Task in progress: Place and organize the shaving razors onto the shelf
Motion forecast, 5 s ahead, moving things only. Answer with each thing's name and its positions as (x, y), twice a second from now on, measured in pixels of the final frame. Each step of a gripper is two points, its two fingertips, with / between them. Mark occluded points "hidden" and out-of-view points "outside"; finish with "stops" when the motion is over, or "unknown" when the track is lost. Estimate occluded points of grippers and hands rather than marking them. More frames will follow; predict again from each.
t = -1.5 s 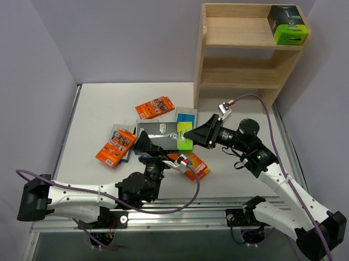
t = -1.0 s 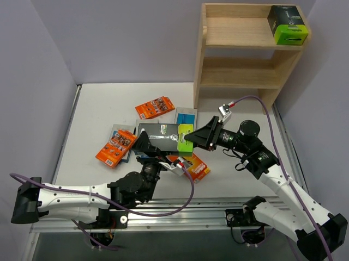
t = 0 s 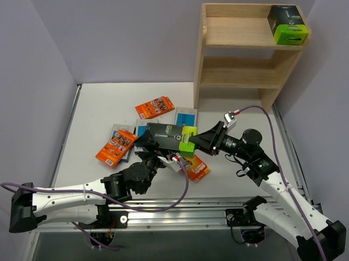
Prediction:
black and green razor box: (171, 139) (179, 131) (188, 124) (208, 99) (228, 74) (245, 60) (259, 47) (254, 42) (250, 38) (252, 34) (258, 32)
robot's left gripper: (148, 129)/(160, 143) (126, 125)/(143, 133) (120, 123)/(139, 131) (114, 123)/(135, 129) (113, 123)/(135, 129) (115, 123)/(136, 129) (117, 123)/(138, 130) (118, 124)/(139, 131) (118, 124)/(139, 131) stops
robot's right gripper: (190, 139)/(192, 143) (196, 132)/(198, 137) (206, 124)/(206, 130) (229, 101)/(228, 108) (251, 80)/(248, 87) (266, 63)/(262, 71) (278, 54)/(274, 64) (279, 47)/(276, 58) (254, 45)/(253, 56) (259, 40)/(257, 51) (261, 35)/(259, 48)

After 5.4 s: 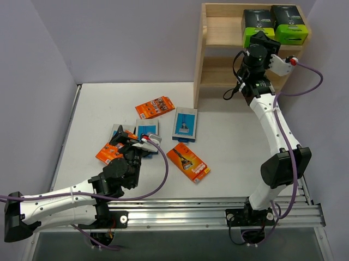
robot's left gripper: (121, 125)/(142, 133) (121, 125)/(142, 132) (121, 124)/(142, 132) (119, 124)/(140, 131) (132, 111)/(155, 120) (170, 70)/(191, 77) (215, 57)/(231, 62) (227, 60)/(241, 64) (210, 65)/(226, 72) (153, 77)/(172, 85) (131, 106)/(151, 112)
robot's right gripper: (262, 33)/(260, 45) (265, 28)/(261, 51) (266, 32)/(263, 56) (269, 44)/(268, 68) (250, 75)/(260, 91) (239, 123)/(253, 128) (235, 142)/(246, 143) (231, 146)/(237, 146) (233, 120)/(241, 121) (229, 61)/(243, 63) (233, 29)/(262, 31)

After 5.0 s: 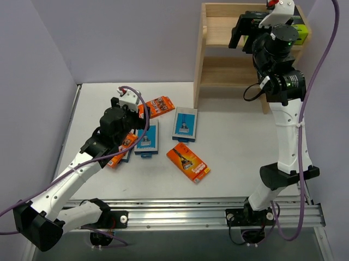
black and green razor box: (259, 31) (259, 31) (259, 31) (260, 32) (261, 29) (262, 28) (262, 27) stops
robot's left gripper: (130, 107)/(150, 113) (134, 111)/(154, 119) (139, 113)/(159, 123) (141, 114)/(161, 124) (145, 116)/(163, 126) (148, 118)/(166, 129) (149, 119)/(167, 130) (151, 121)/(168, 132) (152, 122)/(168, 133) (151, 122)/(168, 133) (149, 120)/(166, 131)
robot's right gripper: (233, 30)/(262, 31) (231, 34)/(253, 34) (239, 31)/(262, 32) (243, 33)/(264, 34) (248, 32)/(266, 32) (250, 29)/(267, 32) (252, 27)/(268, 30) (253, 24)/(270, 27) (253, 23)/(271, 26) (249, 22)/(274, 26) (247, 23)/(273, 27)

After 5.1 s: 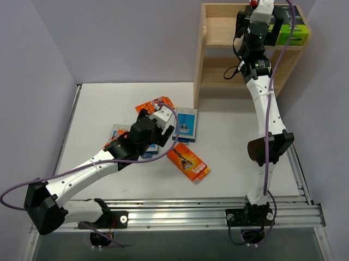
robot's left gripper: (149, 120)/(166, 131) (145, 118)/(162, 128) (141, 116)/(159, 126) (144, 119)/(161, 128) (146, 121)/(163, 131) stops
robot's right gripper: (247, 24)/(273, 28) (246, 30)/(273, 33) (249, 30)/(276, 33) (253, 26)/(275, 28) (253, 22)/(273, 26) (254, 20)/(273, 25) (254, 18)/(279, 25) (253, 18)/(278, 25) (251, 19)/(276, 24) (245, 20)/(271, 24) (245, 21)/(270, 24)

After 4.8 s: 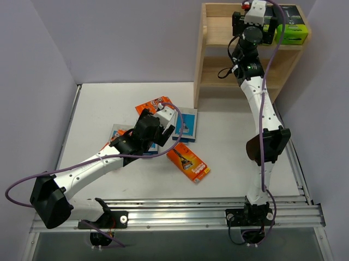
robot's left gripper: (147, 121)/(164, 132) (148, 121)/(164, 132) (148, 122)/(164, 133) (148, 122)/(164, 133) (149, 122)/(164, 133) (149, 122)/(165, 133) (150, 123)/(165, 134) (142, 118)/(159, 128) (132, 112)/(151, 121) (136, 113)/(155, 122) (137, 114)/(156, 123)
robot's right gripper: (245, 21)/(271, 24) (248, 21)/(272, 24) (252, 19)/(276, 23) (251, 19)/(277, 23) (248, 20)/(274, 23) (248, 20)/(274, 24) (249, 16)/(278, 20) (239, 31)/(261, 33) (235, 31)/(241, 32) (228, 26)/(235, 27) (230, 29)/(237, 31)

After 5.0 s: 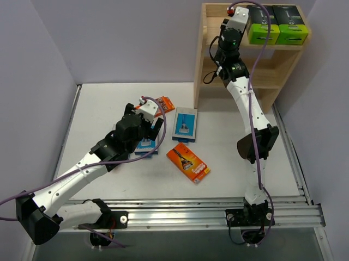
robot's left gripper: (137, 114)/(156, 123) (139, 115)/(157, 124) (140, 115)/(158, 125) (139, 115)/(157, 125) (136, 114)/(155, 123) (127, 112)/(147, 120) (130, 117)/(150, 126) (111, 125)/(133, 130) (104, 125)/(127, 129) stops
robot's right gripper: (230, 29)/(237, 31) (242, 26)/(249, 29) (239, 23)/(249, 27) (234, 25)/(246, 28) (227, 24)/(239, 27) (214, 56)/(230, 56) (174, 130)/(187, 128) (169, 147)/(179, 148) (153, 151)/(162, 153) (138, 140)/(146, 142) (129, 140)/(137, 142)

